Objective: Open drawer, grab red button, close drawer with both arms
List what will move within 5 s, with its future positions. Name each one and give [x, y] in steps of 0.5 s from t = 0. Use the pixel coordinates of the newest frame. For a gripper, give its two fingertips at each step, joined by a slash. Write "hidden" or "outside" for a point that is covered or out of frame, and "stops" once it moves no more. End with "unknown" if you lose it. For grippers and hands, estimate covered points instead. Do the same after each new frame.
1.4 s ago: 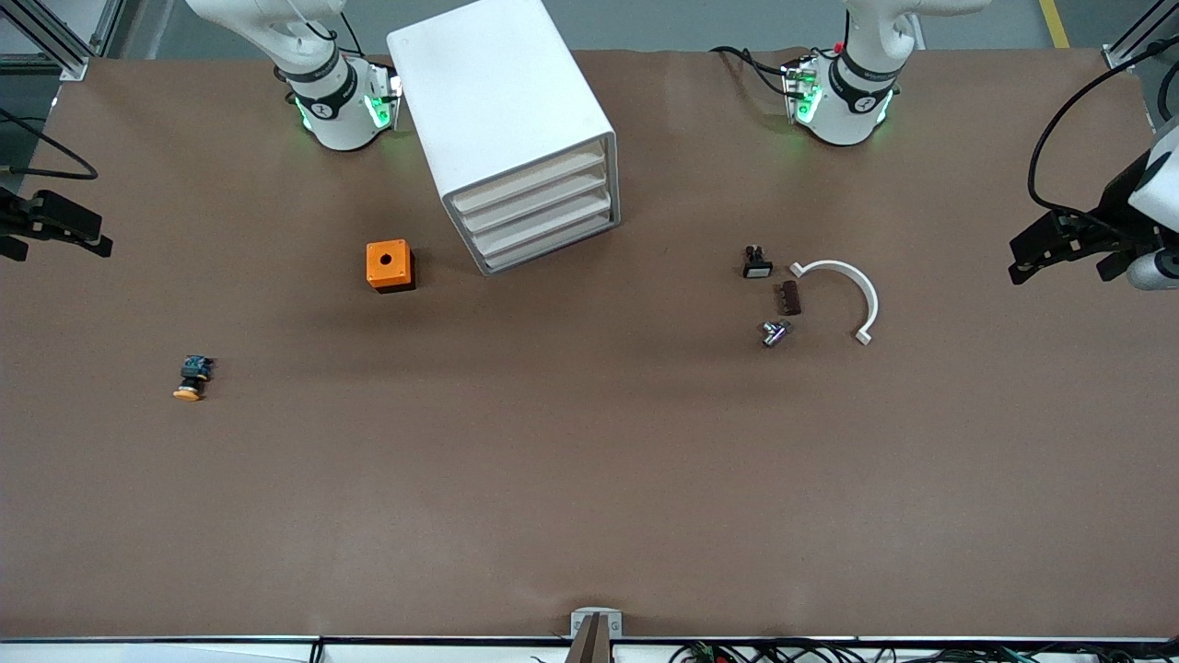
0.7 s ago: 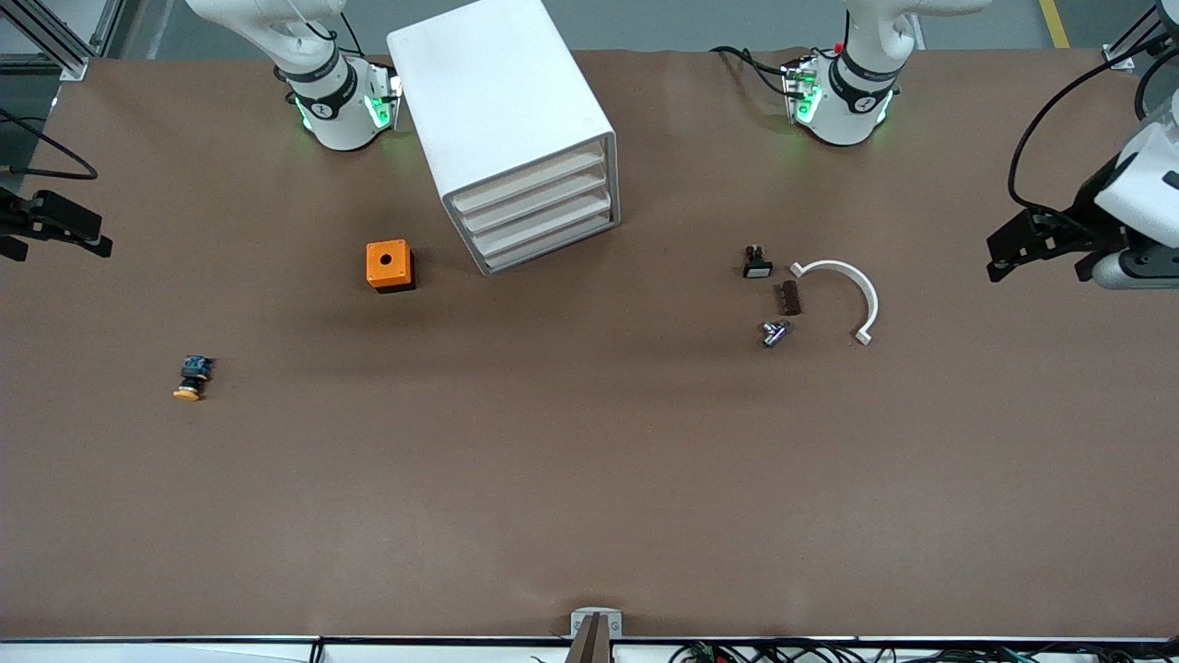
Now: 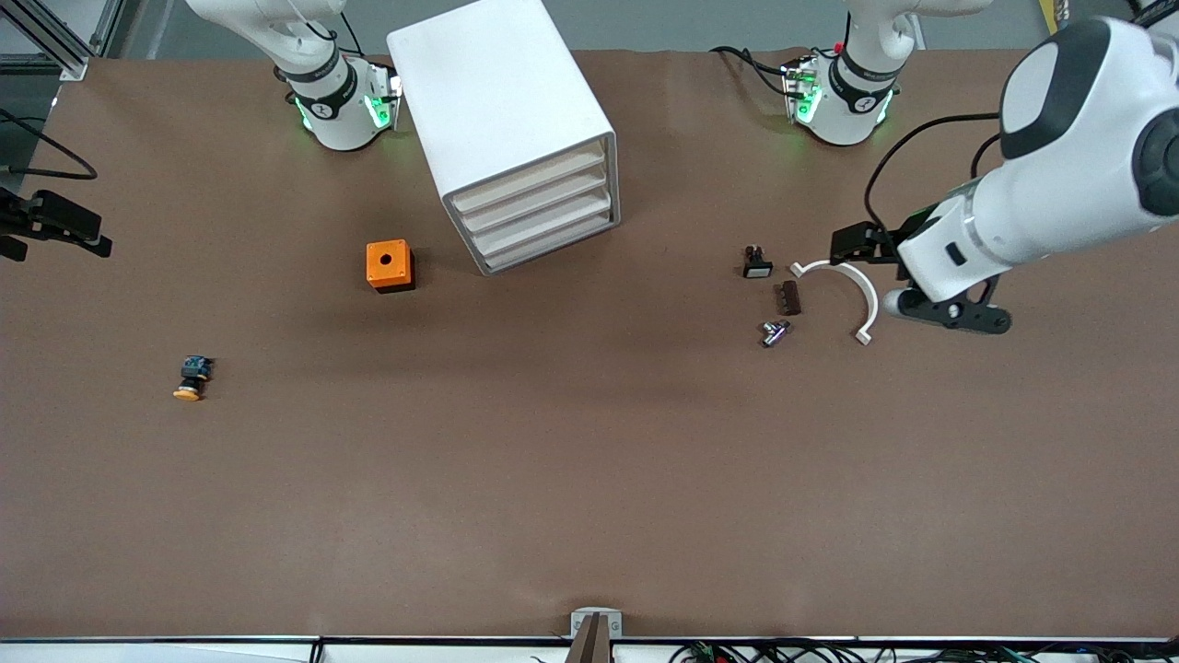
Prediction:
white drawer: [505, 140] [505, 140] [505, 140] [505, 140] [505, 140] [505, 140] [505, 140] [505, 140] [505, 140] [506, 143] [518, 164]
robot's left gripper: [836, 259]/[899, 272] [752, 258]/[795, 285] [708, 262]/[729, 293] [639, 238]/[654, 269] [609, 228]/[617, 254] [578, 208]/[585, 231] [561, 201]/[566, 222] [542, 192]/[548, 210] [533, 190]/[537, 202] [534, 196]/[535, 201] [542, 220]/[544, 224]
robot's right gripper: [29, 254]/[107, 251] [30, 255]/[108, 252] [23, 257]/[103, 253] [119, 249]/[193, 254] [199, 241]/[263, 258] [230, 248]/[288, 272] [239, 243]/[298, 268] [240, 243]/[297, 268] [240, 244]/[298, 269] [240, 244]/[298, 268] [284, 232]/[340, 261]

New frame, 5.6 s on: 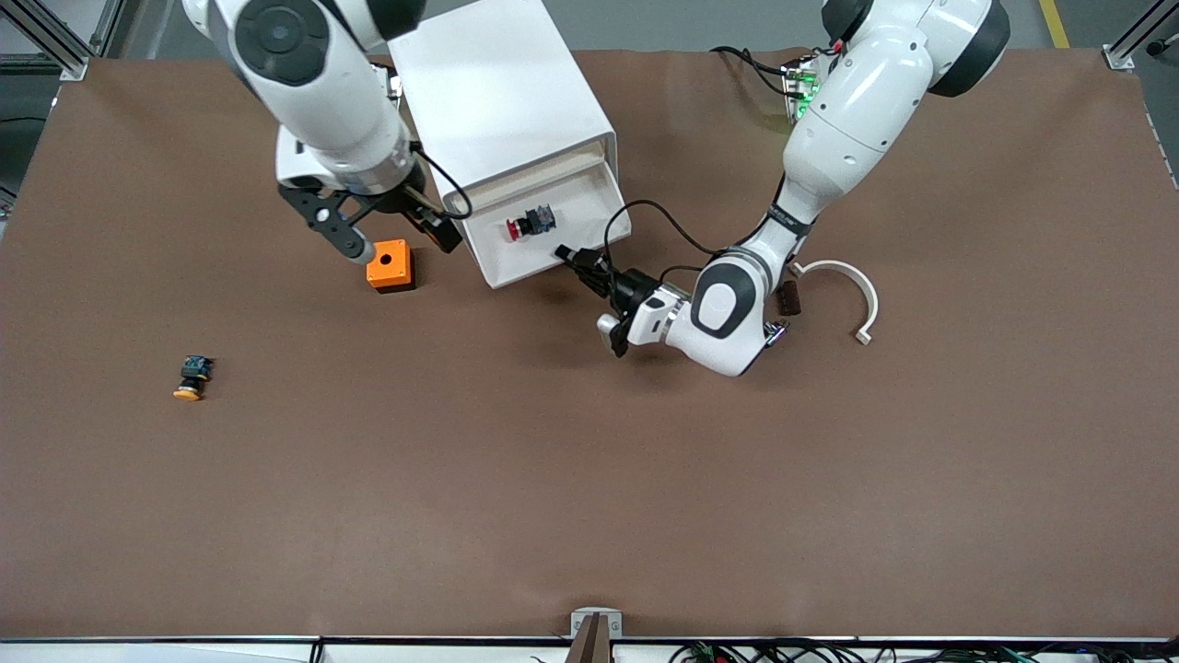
white drawer: [531, 192] [549, 225] [556, 239] stops
red push button: [531, 223] [553, 254] [556, 269] [556, 271] [556, 271] [557, 270] [532, 271] [440, 276] [347, 282] [275, 303] [255, 330]
robot's left gripper: [556, 250]/[557, 254] [579, 281]/[581, 285] [587, 293]/[591, 301] [595, 301]/[613, 319] [615, 320]/[642, 334] [658, 346]/[693, 358] [701, 364]/[746, 376] [699, 375]/[751, 378] [668, 378]/[719, 362] [613, 348]/[663, 331] [579, 330]/[627, 313]
robot's right gripper: [402, 203]/[447, 244] [480, 213]/[515, 257] [533, 221]/[564, 265] [533, 236]/[562, 280] [541, 241]/[569, 284] [549, 253]/[565, 277] [557, 255]/[570, 275] [495, 236]/[512, 258] [329, 247]/[357, 261] [261, 297]/[289, 302] [245, 327]/[271, 329]

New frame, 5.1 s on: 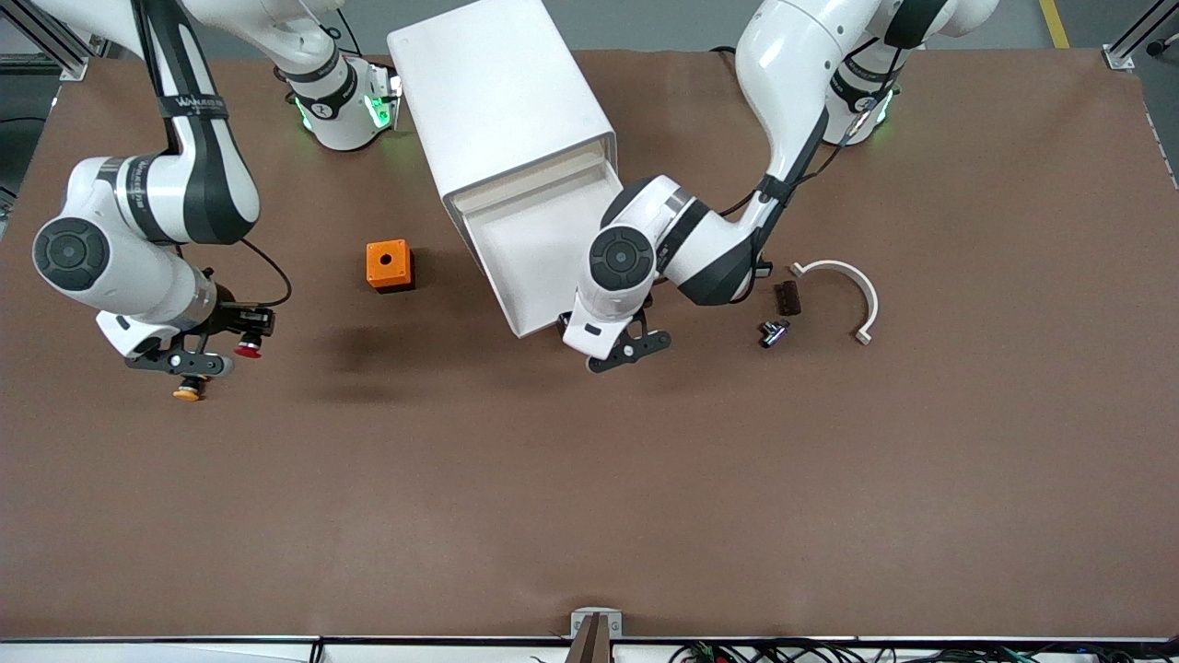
white drawer: [556, 239] [543, 217] [522, 177] [509, 149] [505, 140] stops
red push button: [252, 333] [227, 363] [236, 374] [243, 378] stops
robot's left gripper: [575, 328]/[624, 311] [554, 308]/[601, 290] [522, 268]/[568, 251] [508, 248]/[554, 232] [494, 233]/[540, 217] [496, 252]/[543, 236] [575, 344]/[627, 331] [698, 385]/[756, 376] [817, 406]/[879, 402] [933, 378]/[1006, 377] [976, 297]/[1058, 297]
robot's right gripper: [239, 329]/[265, 331] [215, 360]/[240, 361] [221, 372]/[245, 372] [228, 375]/[251, 375] [233, 375]/[256, 374] [216, 379]/[259, 378] [182, 363]/[236, 364] [142, 327]/[202, 328] [69, 277]/[138, 277] [20, 268]/[97, 270] [21, 270]/[98, 271]

